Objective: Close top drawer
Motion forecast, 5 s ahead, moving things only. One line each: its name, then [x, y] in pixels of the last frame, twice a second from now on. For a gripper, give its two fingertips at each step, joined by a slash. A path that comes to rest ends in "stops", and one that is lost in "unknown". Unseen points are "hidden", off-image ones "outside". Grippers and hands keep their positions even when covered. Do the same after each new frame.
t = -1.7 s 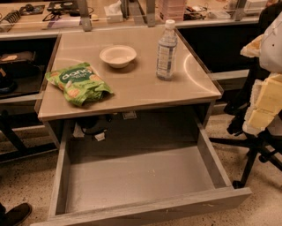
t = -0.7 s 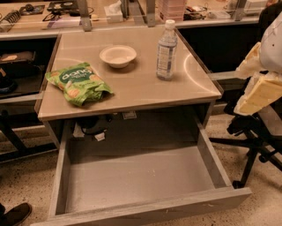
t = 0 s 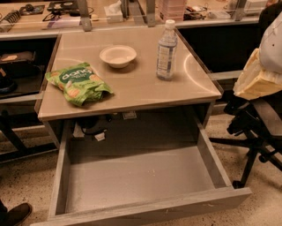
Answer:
robot gripper with yellow fingers: [237, 94]/[235, 89] [244, 100]/[242, 94] [251, 126]/[249, 120] [258, 162]/[256, 154] [259, 175]/[256, 167] [243, 197]/[240, 189] [227, 215]/[224, 209] [217, 224]/[213, 221] [211, 223]/[208, 218] [202, 218]/[199, 212] [193, 213]/[191, 207]

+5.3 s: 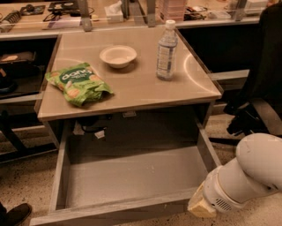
gray wooden drawer: [135, 160] [134, 155] [133, 150] [132, 145] [131, 138] [129, 129] [127, 121] [127, 121] [127, 121] [127, 120] [126, 117]
robot gripper with yellow fingers: [191, 211]/[189, 206] [188, 205]/[186, 200] [187, 201]/[185, 196] [181, 190]/[179, 185] [178, 183]/[175, 178] [175, 176]/[173, 172] [173, 170]/[171, 166] [173, 168]/[171, 163] [172, 161]/[170, 157] [172, 156]/[170, 152] [172, 153]/[170, 149]

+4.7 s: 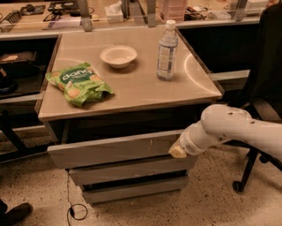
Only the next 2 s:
gray wooden drawer: [126, 119] [126, 116] [125, 115] stops
robot gripper with yellow fingers: [172, 155]/[170, 151] [172, 152]/[170, 149] [171, 151]/[169, 147] [170, 150]/[168, 146] [169, 149]/[167, 146]

